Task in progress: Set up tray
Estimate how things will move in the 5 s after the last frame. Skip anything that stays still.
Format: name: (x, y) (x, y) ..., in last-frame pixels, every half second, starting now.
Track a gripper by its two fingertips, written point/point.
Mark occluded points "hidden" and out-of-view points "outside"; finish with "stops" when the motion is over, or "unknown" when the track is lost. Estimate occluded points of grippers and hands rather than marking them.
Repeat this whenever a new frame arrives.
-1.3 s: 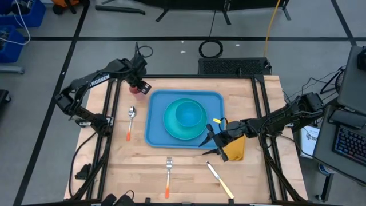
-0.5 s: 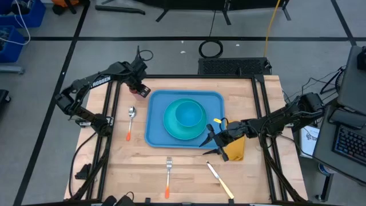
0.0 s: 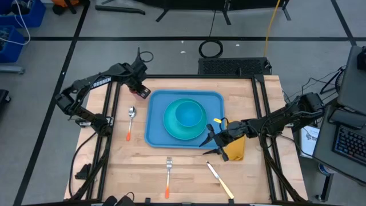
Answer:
pink cup: (137, 92) (146, 88) (156, 85) (165, 81) (179, 84) (194, 86) (202, 90) (205, 96) (209, 101) stops
robot's left gripper: (139, 90)/(142, 92) (140, 90)/(140, 91) (146, 86)/(146, 86) (164, 80)/(164, 80) (181, 83)/(182, 83) (197, 83)/(197, 83) (205, 91)/(205, 92) (207, 98)/(207, 98) (208, 102)/(208, 103) stops
robot's right gripper: (202, 153)/(199, 147) (202, 153)/(199, 147) (202, 153)/(199, 147) (204, 154)/(201, 147) (215, 140)/(213, 132) (222, 134)/(220, 127) (225, 125)/(225, 118) stops

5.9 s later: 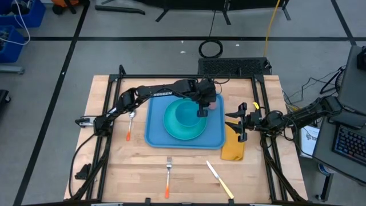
robot's left gripper: (209, 103)/(209, 104) (210, 102)/(210, 104) (211, 103)/(211, 106) (211, 102)/(211, 106) (211, 101)/(211, 105) (210, 94)/(211, 98) (208, 97)/(208, 97) (202, 109)/(202, 110) (183, 117)/(183, 117) (169, 127)/(169, 127) (156, 128)/(156, 128)
robot's right gripper: (225, 123)/(226, 116) (225, 123)/(225, 116) (225, 123)/(225, 116) (225, 123)/(225, 117) (224, 124)/(225, 117) (224, 124)/(224, 117) (223, 128)/(223, 122) (224, 134)/(224, 127) (221, 132)/(222, 126) (221, 123)/(223, 117) (225, 120)/(228, 115)

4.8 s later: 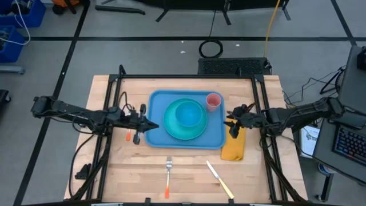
robot's right gripper: (223, 121)/(226, 116) (228, 120)/(231, 116) (229, 119)/(232, 115) (229, 120)/(231, 116) (229, 120)/(230, 116) (227, 117)/(229, 113) (229, 120)/(230, 116) (229, 122)/(230, 119) (229, 123)/(230, 120) stops

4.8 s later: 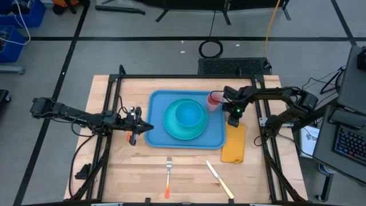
robot's left gripper: (154, 127)/(154, 128) (154, 126)/(154, 127) (154, 126)/(154, 127) (153, 123)/(153, 125) (155, 125)/(154, 127) (172, 121)/(171, 126) (195, 122)/(194, 131) (209, 125)/(207, 136) (215, 126)/(213, 138) (221, 128)/(219, 140) (222, 132)/(220, 141)
robot's right gripper: (229, 123)/(229, 123) (228, 120)/(228, 120) (227, 122)/(227, 122) (227, 123)/(227, 123) (225, 125)/(225, 125) (224, 128)/(224, 128) (223, 130)/(223, 130) (223, 132)/(223, 132) stops

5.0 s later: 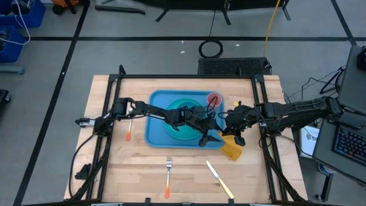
yellow cloth napkin: (230, 145) (230, 145) (230, 145) (231, 146) (222, 140) (211, 134) (200, 126) (189, 122) (176, 127) (164, 131) (159, 134)
robot's left gripper: (222, 132)/(220, 141) (222, 135)/(221, 139) (222, 136)/(221, 137) (222, 135)/(222, 136) (218, 127)/(218, 127) (209, 121)/(209, 122) (200, 113)/(200, 114) (186, 111)/(186, 112) (164, 114)/(164, 115) (159, 123)/(159, 124) (152, 123)/(153, 124)
robot's right gripper: (222, 134)/(222, 134) (222, 135)/(222, 135) (221, 136)/(221, 135) (224, 133)/(224, 132) (226, 127)/(226, 126) (226, 127)/(225, 126) (226, 127)/(225, 127) (224, 129)/(224, 128) (222, 129)/(222, 129) (220, 130)/(220, 130) (219, 131)/(218, 131)

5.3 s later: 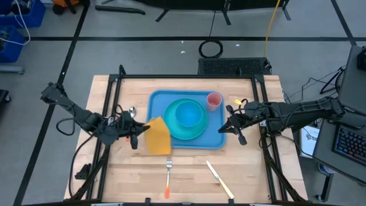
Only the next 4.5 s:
yellow cloth napkin: (157, 136) (152, 130) (154, 126) (156, 121) (156, 118) (156, 117) (157, 114) (157, 112) stops
robot's left gripper: (150, 125)/(150, 126) (149, 119)/(149, 120) (154, 112)/(155, 113) (153, 107)/(154, 107) (154, 104)/(154, 104) (154, 102)/(154, 102) (157, 98)/(157, 99) (156, 96)/(157, 97) (151, 94)/(155, 98) (154, 97)/(159, 104)

